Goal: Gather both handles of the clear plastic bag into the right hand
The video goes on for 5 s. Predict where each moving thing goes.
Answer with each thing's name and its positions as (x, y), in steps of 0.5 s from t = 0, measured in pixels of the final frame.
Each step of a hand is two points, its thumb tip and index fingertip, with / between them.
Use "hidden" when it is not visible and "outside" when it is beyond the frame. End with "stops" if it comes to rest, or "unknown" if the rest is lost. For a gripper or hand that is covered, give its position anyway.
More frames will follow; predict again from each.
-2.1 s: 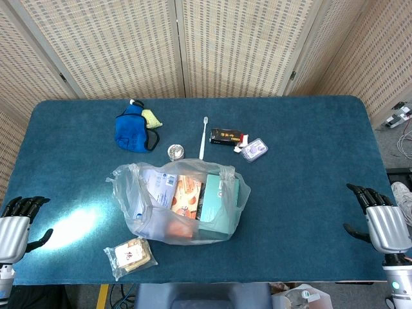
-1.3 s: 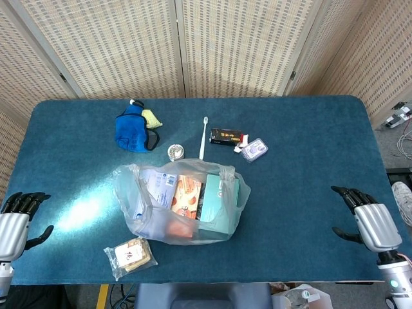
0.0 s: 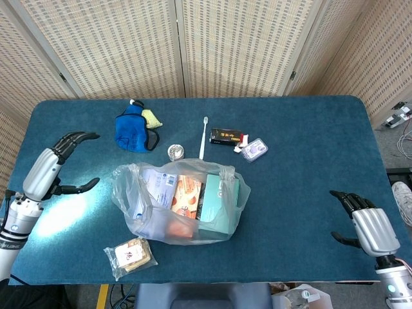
left robot hand: (99, 179)/(99, 136) (131, 180)/(139, 144) (152, 175)/(154, 158) (159, 172)/(153, 163) (156, 170)/(150, 162) (154, 170)/(147, 162) (153, 169)/(147, 160) (155, 168)/(151, 155) (159, 166)/(161, 147) (173, 168)/(179, 143) (186, 170)/(197, 141)
right robot hand: (332, 233)/(330, 192) (333, 233)/(332, 192) (319, 235)/(315, 192) (291, 240)/(282, 191) (263, 246)/(248, 190) (235, 235)/(216, 180) (219, 232)/(196, 184) (212, 238)/(184, 189) (207, 247)/(174, 188) (202, 242)/(170, 183) (195, 240)/(164, 181)

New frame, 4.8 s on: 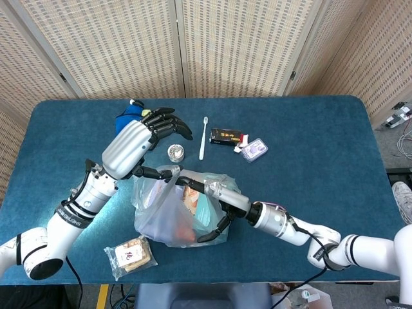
left robot hand: (182, 167)/(191, 139) (195, 175)/(209, 146) (207, 179)/(221, 147) (212, 184)/(227, 147) (210, 185)/(232, 140) (203, 186)/(229, 133) (203, 180)/(225, 120) (201, 174)/(220, 109) (197, 170)/(215, 103) (191, 167)/(209, 101) (181, 159)/(192, 96)
right robot hand: (198, 240)/(166, 181) (190, 241)/(161, 182) (186, 241)/(157, 185) (184, 238)/(155, 192) (184, 227)/(163, 203) (183, 219)/(174, 204) (185, 216)/(172, 199) (186, 214)/(172, 195) (186, 214)/(180, 198) (187, 214)/(192, 202) (190, 209)/(202, 198)

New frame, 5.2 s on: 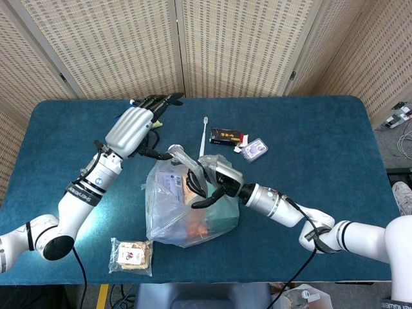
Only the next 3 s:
clear plastic bag with boxes: (189, 201) (189, 200) (190, 199) (191, 198) (191, 195) (187, 190) (189, 194)
left robot hand: (175, 154)/(183, 94) (144, 153)/(152, 96) (120, 160)/(124, 106) (107, 166)/(112, 113) (97, 168)/(98, 115) (84, 172)/(82, 119) (71, 181)/(65, 130)
right robot hand: (192, 206)/(205, 196) (196, 195)/(204, 190) (197, 190)/(193, 187) (197, 188)/(175, 183) (192, 184)/(166, 180) (191, 181)/(160, 177) (193, 179)/(158, 175)

